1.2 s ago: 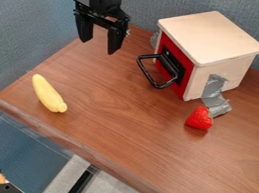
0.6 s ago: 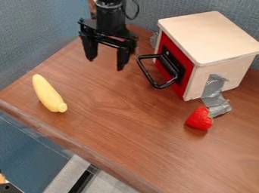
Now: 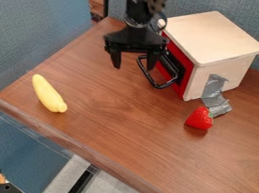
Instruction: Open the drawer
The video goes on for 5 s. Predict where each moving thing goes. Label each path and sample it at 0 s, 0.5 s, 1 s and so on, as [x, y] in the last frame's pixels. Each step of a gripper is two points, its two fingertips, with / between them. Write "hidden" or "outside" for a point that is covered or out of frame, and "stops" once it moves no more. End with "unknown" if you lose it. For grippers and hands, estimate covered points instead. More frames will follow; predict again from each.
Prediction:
red-fronted wooden drawer: [198, 60] [198, 60] [198, 60] [198, 60] [198, 60] [189, 62] [179, 64] [171, 65] [162, 66] [158, 67] [158, 68]
black robot gripper: [117, 68]/[150, 70] [127, 69]/[158, 66] [123, 72]/[151, 68] [126, 75]/[148, 72] [136, 79]/[148, 77] [125, 76]/[135, 75] [115, 74]/[123, 73] [104, 75]/[112, 74] [94, 76]/[102, 76] [89, 78]/[97, 78] [88, 77]/[103, 78]

